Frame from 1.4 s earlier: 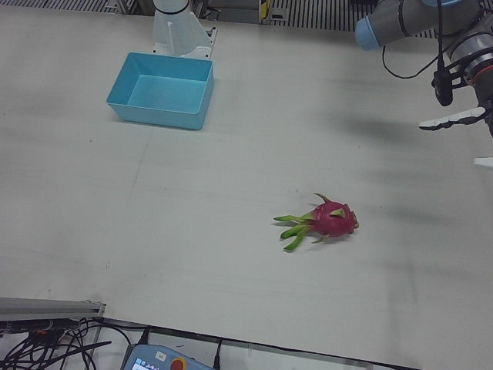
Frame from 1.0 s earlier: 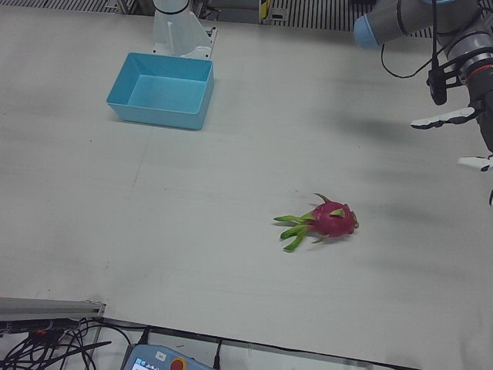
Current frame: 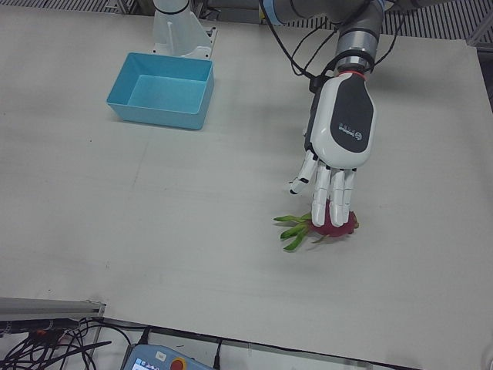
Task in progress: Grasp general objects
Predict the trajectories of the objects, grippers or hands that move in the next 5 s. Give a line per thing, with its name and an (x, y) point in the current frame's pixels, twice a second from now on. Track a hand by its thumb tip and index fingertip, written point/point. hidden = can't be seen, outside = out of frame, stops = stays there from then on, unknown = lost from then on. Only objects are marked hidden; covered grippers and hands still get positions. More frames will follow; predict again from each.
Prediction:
white five-fingered robot hand: (305, 134)/(293, 191) (295, 145)/(292, 201) (284, 156)/(291, 210) (286, 171)/(299, 225) (295, 188)/(312, 244) (301, 192)/(319, 248) (305, 191)/(323, 244) (310, 189)/(327, 241) (309, 187)/(324, 238) (310, 189)/(326, 240) (314, 193)/(330, 245)

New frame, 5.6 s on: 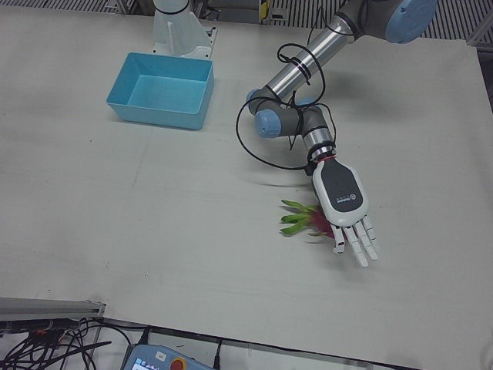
pink dragon fruit with green leaves: (324, 222) (326, 222) (329, 222) (331, 222) (331, 222) (332, 221) (329, 215) (313, 205) (264, 191) (234, 159) (207, 125)
white five-fingered robot hand: (319, 198)/(337, 251) (321, 197)/(338, 248) (324, 197)/(340, 245) (326, 196)/(341, 242) (323, 197)/(343, 241) (321, 199)/(344, 240) (321, 192)/(344, 235) (312, 183)/(324, 229) (275, 175)/(259, 219) (246, 147)/(217, 186) (219, 115)/(181, 146)

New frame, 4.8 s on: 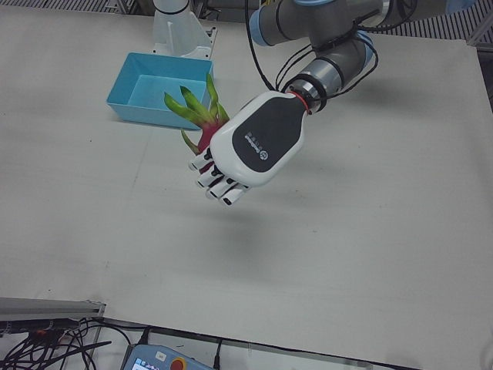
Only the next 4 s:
pink dragon fruit with green leaves: (216, 140) (193, 103) (171, 66) (147, 31) (113, 2) hidden hidden hidden (173, 88)
white five-fingered robot hand: (229, 130)/(192, 166) (204, 91)/(165, 117) (180, 52)/(138, 69) (159, 18)/(115, 26) outside outside outside outside outside

